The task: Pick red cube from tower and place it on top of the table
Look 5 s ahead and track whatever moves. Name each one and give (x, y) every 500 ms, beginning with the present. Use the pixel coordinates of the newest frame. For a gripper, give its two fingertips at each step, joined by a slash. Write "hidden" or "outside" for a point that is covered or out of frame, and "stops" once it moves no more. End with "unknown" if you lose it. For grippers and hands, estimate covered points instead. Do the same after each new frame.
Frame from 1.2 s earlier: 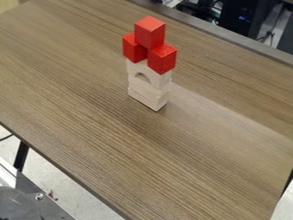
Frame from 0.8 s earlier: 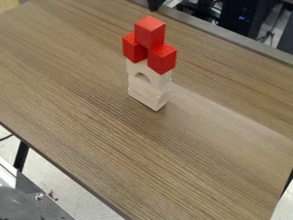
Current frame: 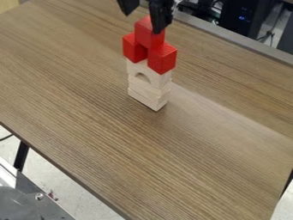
red cube: (150, 32) (150, 32) (150, 32) (148, 33) (151, 17) (154, 2) (155, 4) (138, 9) (127, 22) (116, 35) (113, 38)
black robot gripper: (127, 15)/(157, 33) (127, 22)/(156, 40) (137, 23)/(165, 39) (140, 23)/(162, 37) (143, 12)/(164, 20) (146, 0)/(167, 4) (147, 0)/(167, 6) (131, 3)/(149, 11) (121, 15)/(137, 24) (111, 28)/(125, 36) (106, 33)/(122, 42)

